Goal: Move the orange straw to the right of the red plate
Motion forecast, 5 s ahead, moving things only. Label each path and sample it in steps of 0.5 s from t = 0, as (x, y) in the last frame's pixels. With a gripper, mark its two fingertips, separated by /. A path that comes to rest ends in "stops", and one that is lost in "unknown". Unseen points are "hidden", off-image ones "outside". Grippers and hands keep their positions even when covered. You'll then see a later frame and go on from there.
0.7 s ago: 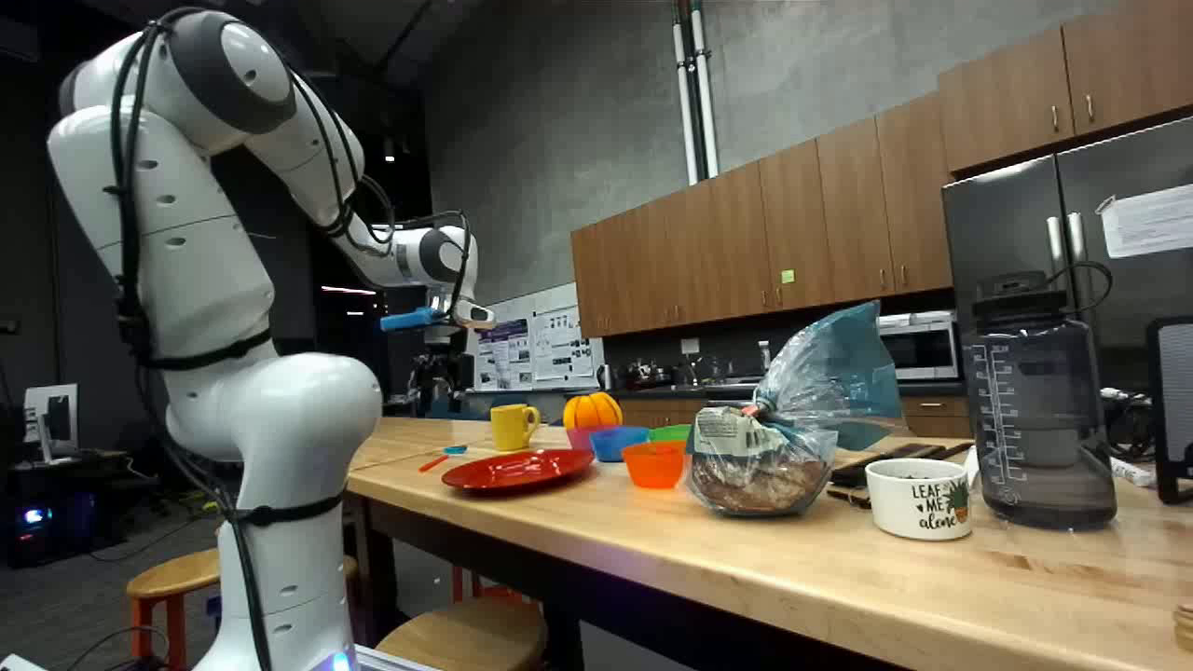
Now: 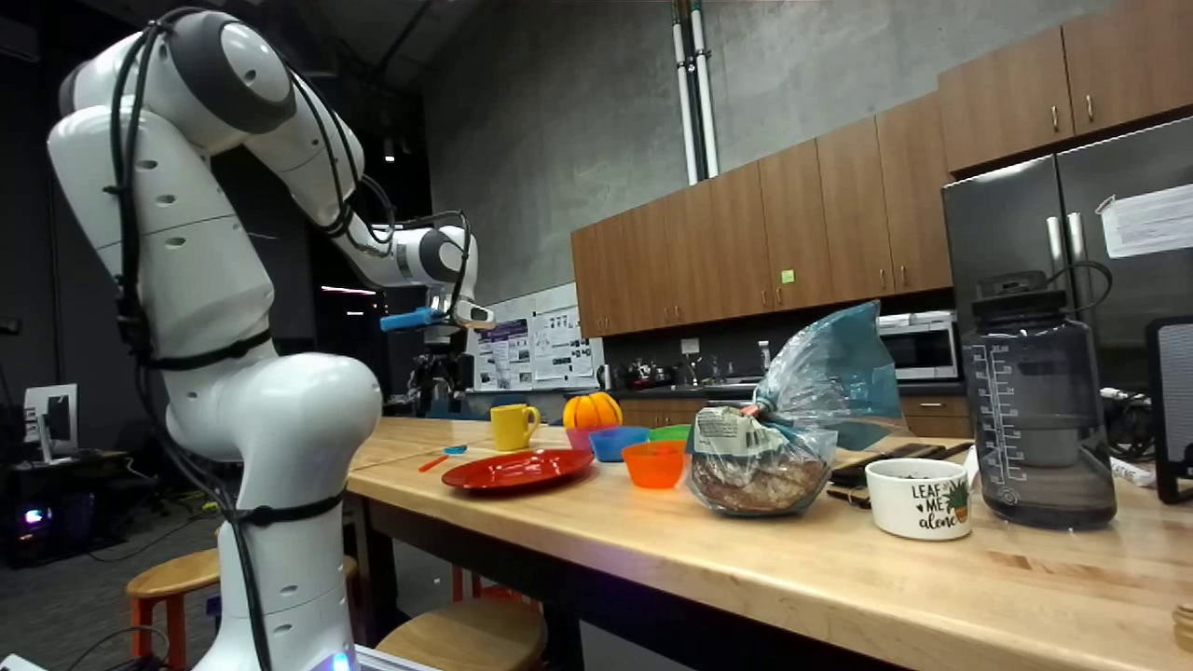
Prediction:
orange straw: (434, 462) (434, 462) (434, 462) (434, 462) (434, 462) (434, 462) (434, 462) (434, 462) (437, 462) (455, 451) (479, 444)
gripper: (455, 414)/(426, 413) (463, 416)/(435, 414) (477, 422)/(444, 420) (474, 425)/(437, 425) (463, 436)/(424, 438) (456, 451)/(417, 452) (449, 460)/(411, 461) (440, 465)/(417, 467) (434, 466)/(428, 466) (455, 456)/(450, 456) (478, 447)/(473, 447)

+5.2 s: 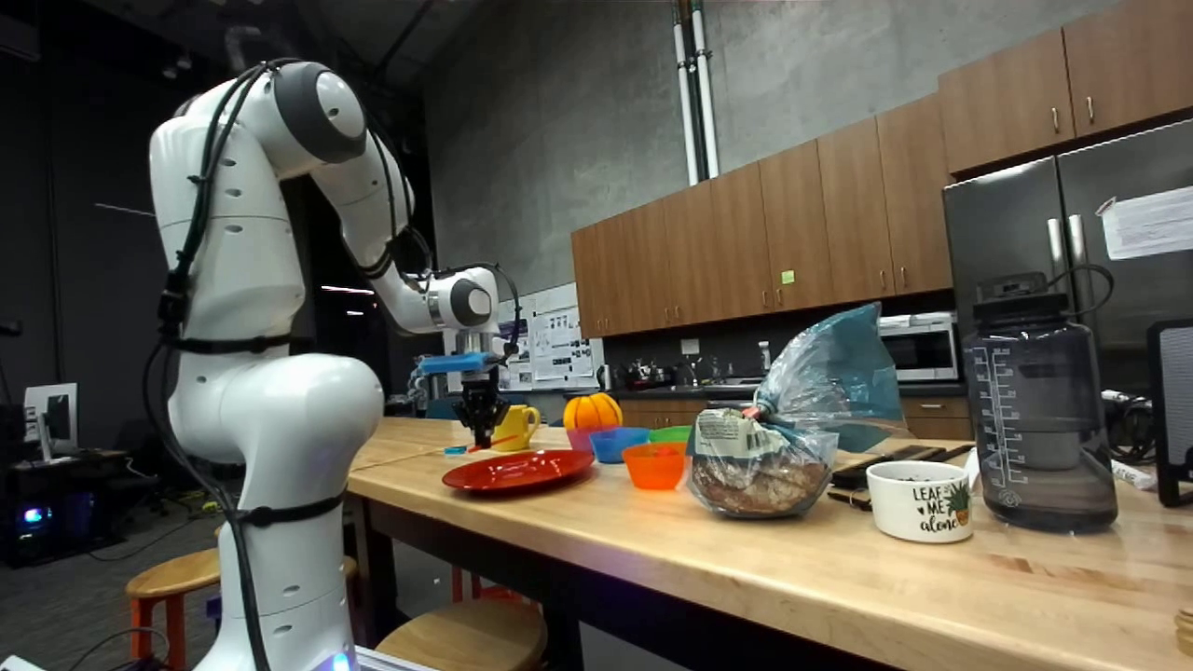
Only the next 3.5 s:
orange straw: (488, 444) (525, 435) (550, 436) (575, 438) (590, 444) (601, 451) (608, 463) (613, 479)
gripper: (487, 448)/(482, 448) (519, 442)/(514, 442) (554, 440)/(550, 440) (572, 443)/(568, 444) (581, 451)/(576, 452) (590, 458)/(585, 459) (603, 460)/(596, 461) (614, 456)/(586, 460)

